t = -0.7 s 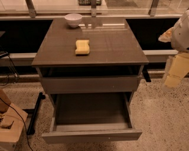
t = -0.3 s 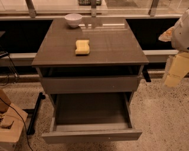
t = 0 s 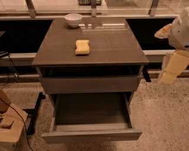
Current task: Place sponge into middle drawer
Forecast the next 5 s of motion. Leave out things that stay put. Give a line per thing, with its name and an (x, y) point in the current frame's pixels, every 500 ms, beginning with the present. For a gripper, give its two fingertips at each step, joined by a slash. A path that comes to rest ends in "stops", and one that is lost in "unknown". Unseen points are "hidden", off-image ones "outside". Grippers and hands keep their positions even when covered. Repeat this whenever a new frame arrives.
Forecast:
robot gripper: (161, 86)/(155, 35) (147, 78)/(142, 32) (138, 75)/(136, 31) (132, 75)/(133, 32) (108, 71)/(116, 32) (98, 67)/(107, 30) (89, 65)/(101, 31) (82, 62)/(96, 32) (78, 59)/(93, 34) (73, 56)/(89, 36) (72, 55)/(85, 39)

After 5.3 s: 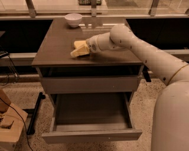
yellow sponge: (81, 47) (81, 46) (80, 43) (82, 49) (85, 75) (84, 93) (82, 99) (82, 110) (84, 116) (84, 118) (85, 118)
robot gripper: (72, 55)/(84, 41) (74, 51)/(81, 41) (75, 47)/(81, 38) (79, 54)/(84, 41) (83, 82)/(87, 66) (82, 98)/(86, 85) (81, 104)/(84, 91) (81, 114)/(85, 103) (83, 121)/(87, 110) (83, 122)/(87, 112) (84, 122)/(87, 113)

